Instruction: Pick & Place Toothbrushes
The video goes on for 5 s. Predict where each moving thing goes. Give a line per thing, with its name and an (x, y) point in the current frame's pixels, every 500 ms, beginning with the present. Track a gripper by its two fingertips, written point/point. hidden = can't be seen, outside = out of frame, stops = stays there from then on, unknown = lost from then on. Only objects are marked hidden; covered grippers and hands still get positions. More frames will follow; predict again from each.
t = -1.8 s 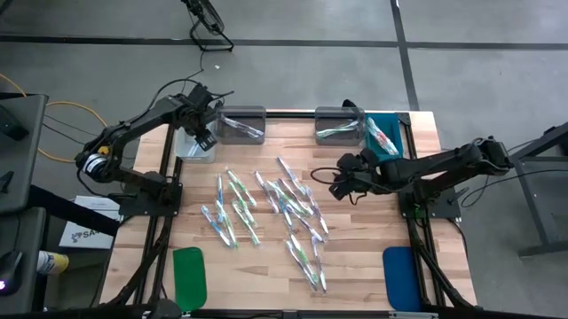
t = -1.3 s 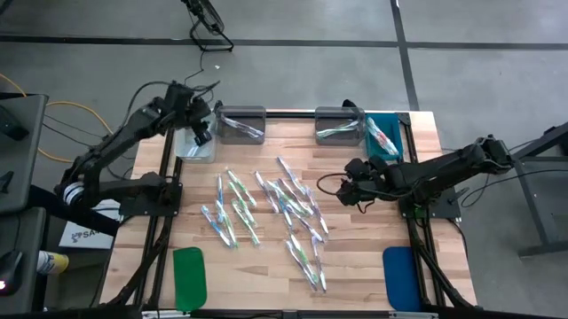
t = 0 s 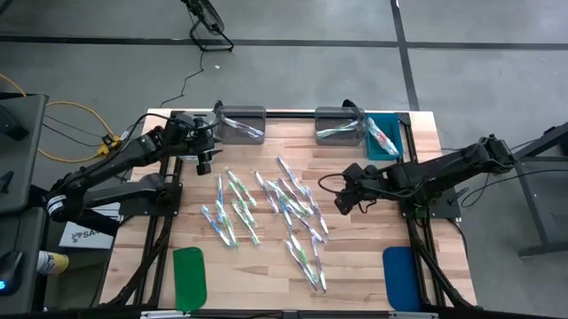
wrapped purple toothbrush: (316, 210) (316, 210) (316, 210) (316, 210) (316, 210) (319, 209) (323, 207) (326, 207) (320, 198) (306, 189) (291, 180)
robot's left gripper: (221, 141)/(222, 149) (222, 145)/(223, 154) (217, 147)/(218, 155) (217, 148)/(217, 157) (216, 149)/(217, 157) (216, 149)/(217, 158) (216, 149)/(217, 158) (216, 149)/(217, 158) (216, 149)/(217, 158) (232, 152)/(231, 160) (250, 160)/(247, 168)
robot's right gripper: (336, 195)/(345, 187) (326, 209)/(335, 201) (320, 208)/(329, 202) (318, 216)/(325, 211) (319, 216)/(325, 211) (318, 215)/(325, 210) (327, 215)/(333, 211) (331, 215)/(333, 213) (328, 206)/(328, 206) (300, 182)/(300, 182) (279, 168)/(279, 168)

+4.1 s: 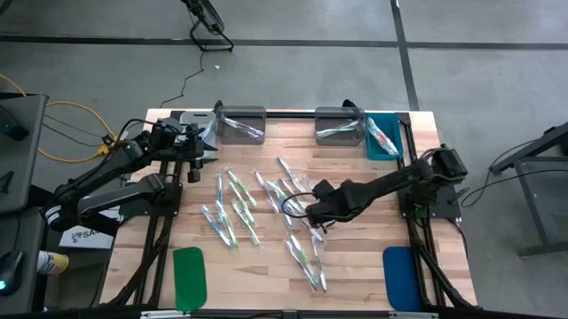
wrapped purple toothbrush: (318, 196) (303, 187) (288, 179) (279, 173) (279, 173) (271, 163) (264, 152) (247, 128) (245, 128) stops
robot's left gripper: (217, 150)/(218, 158) (236, 152)/(235, 160) (253, 161)/(251, 169) (264, 161)/(261, 170) (272, 162)/(269, 171) (271, 165)/(271, 166) (265, 151)/(265, 152) (246, 123)/(246, 124) (243, 120)/(242, 121) (242, 119)/(240, 126) (241, 116)/(241, 124)
robot's right gripper: (325, 201)/(325, 201) (294, 180)/(294, 180) (277, 167)/(277, 167) (274, 170)/(274, 170) (274, 169)/(274, 169) (275, 170)/(275, 170) (284, 178)/(287, 172) (286, 187)/(290, 178) (288, 188)/(292, 179) (289, 188)/(293, 180) (293, 188)/(297, 180)

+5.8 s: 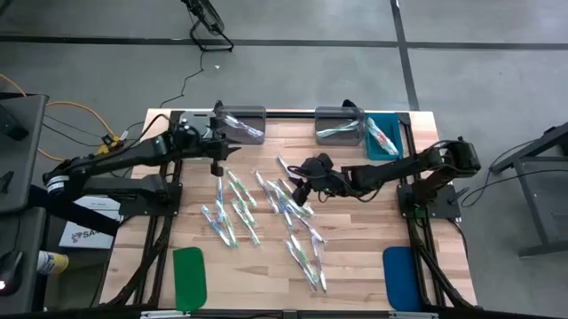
wrapped blue toothbrush: (291, 176) (291, 176) (291, 176) (293, 175) (287, 172) (280, 167) (273, 161) (273, 163) (264, 150) (242, 136) (212, 129)
robot's left gripper: (240, 142)/(240, 146) (236, 146)/(236, 150) (236, 147)/(236, 151) (236, 147)/(236, 151) (238, 148)/(238, 152) (254, 148)/(253, 160) (270, 157)/(266, 161) (274, 155)/(271, 157) (270, 153)/(270, 153) (230, 127)/(230, 128) (202, 133)/(202, 134)
robot's right gripper: (289, 178)/(294, 172) (291, 180)/(298, 172) (295, 184)/(302, 176) (301, 185)/(302, 183) (297, 183)/(297, 182) (290, 179)/(290, 179) (285, 176)/(285, 176) (284, 177)/(284, 177) (285, 179)/(287, 176) (303, 174)/(306, 169) (308, 173)/(312, 169)

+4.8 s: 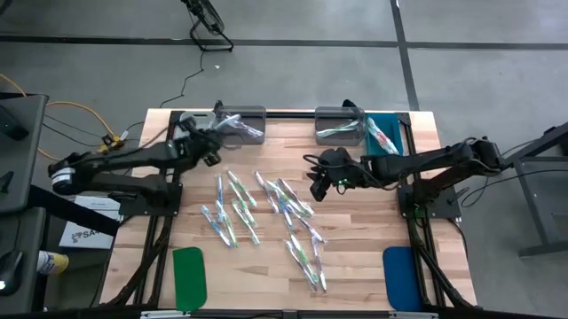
wrapped blue toothbrush: (217, 127) (204, 132) (204, 134) (203, 136) (201, 138) stops
robot's left gripper: (207, 129)/(207, 130) (191, 132)/(192, 133) (191, 136)/(192, 137) (192, 137)/(193, 138) (188, 138)/(190, 140) (187, 132)/(195, 138) (212, 129)/(216, 137) (222, 144)/(224, 153) (222, 150)/(223, 159) stops
robot's right gripper: (307, 174)/(311, 169) (312, 175)/(316, 170) (317, 177)/(321, 172) (327, 187)/(332, 182) (329, 191)/(334, 187) (329, 194)/(334, 189) (331, 209)/(335, 204) (324, 229)/(328, 221) (312, 238)/(316, 228) (306, 233)/(311, 224) (309, 228)/(311, 222)

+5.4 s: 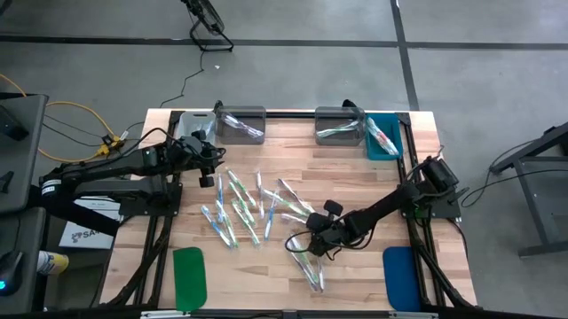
wrapped purple toothbrush: (307, 223) (321, 206) (315, 175) (310, 159) (296, 147) (284, 144) (280, 142) (256, 132) (238, 125) (245, 126) (248, 127)
robot's left gripper: (222, 150)/(223, 159) (227, 147)/(229, 156) (254, 144)/(256, 154) (275, 141)/(276, 150) (283, 135)/(283, 145) (284, 138)/(283, 145) (281, 138)/(281, 138) (254, 117)/(254, 118) (241, 113)/(241, 114) (241, 117)/(241, 118) (243, 118)/(243, 119)
robot's right gripper: (310, 224)/(311, 223) (323, 207)/(323, 206) (316, 179)/(316, 178) (311, 164)/(311, 163) (296, 149)/(296, 148) (286, 145)/(287, 145) (288, 146)/(292, 140) (293, 157)/(299, 146) stops

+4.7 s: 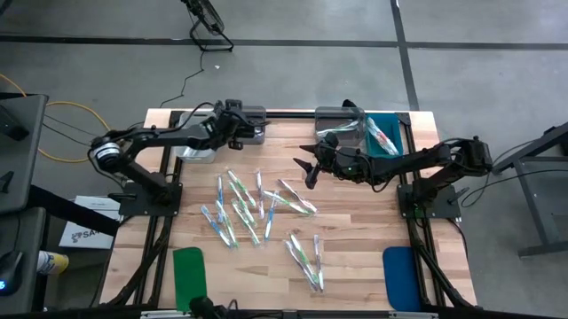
robot's left gripper: (245, 116)/(245, 117) (245, 119)/(245, 120) (246, 114)/(246, 122) (248, 113)/(247, 121) (246, 119)/(244, 128) (244, 118)/(244, 126) (247, 120)/(247, 129) (251, 119)/(252, 128) (248, 114)/(249, 122) (247, 115)/(249, 123) (242, 109)/(244, 117)
robot's right gripper: (294, 158)/(299, 147) (293, 159)/(299, 148) (294, 160)/(300, 149) (294, 160)/(300, 149) (294, 162)/(300, 152) (296, 166)/(302, 156) (300, 173)/(305, 162) (300, 173)/(305, 163) stops

